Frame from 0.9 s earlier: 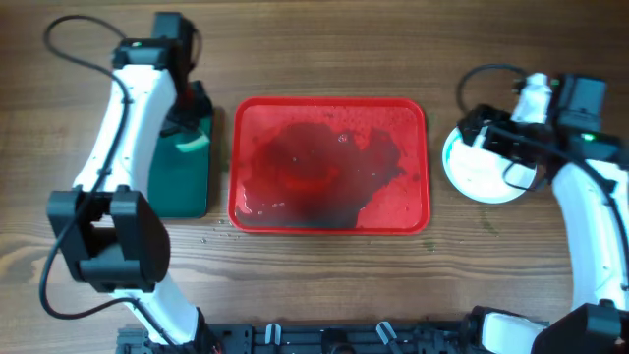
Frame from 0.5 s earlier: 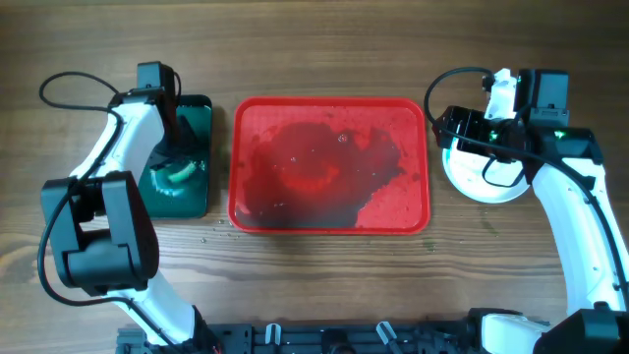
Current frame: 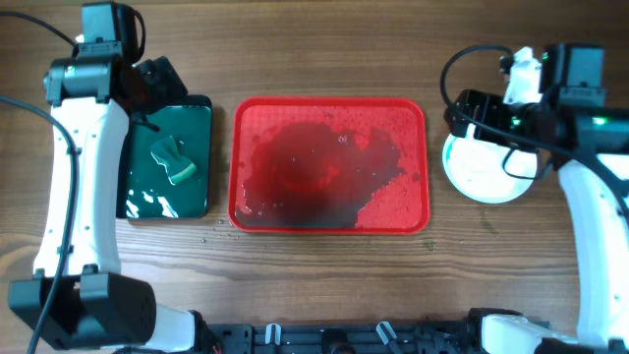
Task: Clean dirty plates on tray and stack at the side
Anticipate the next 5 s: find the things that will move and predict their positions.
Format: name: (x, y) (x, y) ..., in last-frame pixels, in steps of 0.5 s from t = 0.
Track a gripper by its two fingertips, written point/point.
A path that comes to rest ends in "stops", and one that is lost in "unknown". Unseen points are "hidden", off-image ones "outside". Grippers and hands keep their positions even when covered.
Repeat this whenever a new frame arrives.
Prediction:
robot's left gripper: (122, 116)/(171, 90) (121, 116)/(170, 90) (121, 116)/(170, 90) (121, 116)/(170, 90) (121, 116)/(170, 90) (121, 116)/(170, 90) (106, 89)/(156, 59) (153, 174)/(207, 173) (160, 188)/(212, 186) stops
robot's right gripper: (446, 114)/(494, 125) (492, 146)/(553, 157) (440, 169)/(497, 151) (421, 195)/(471, 177) (425, 192)/(476, 175) stops

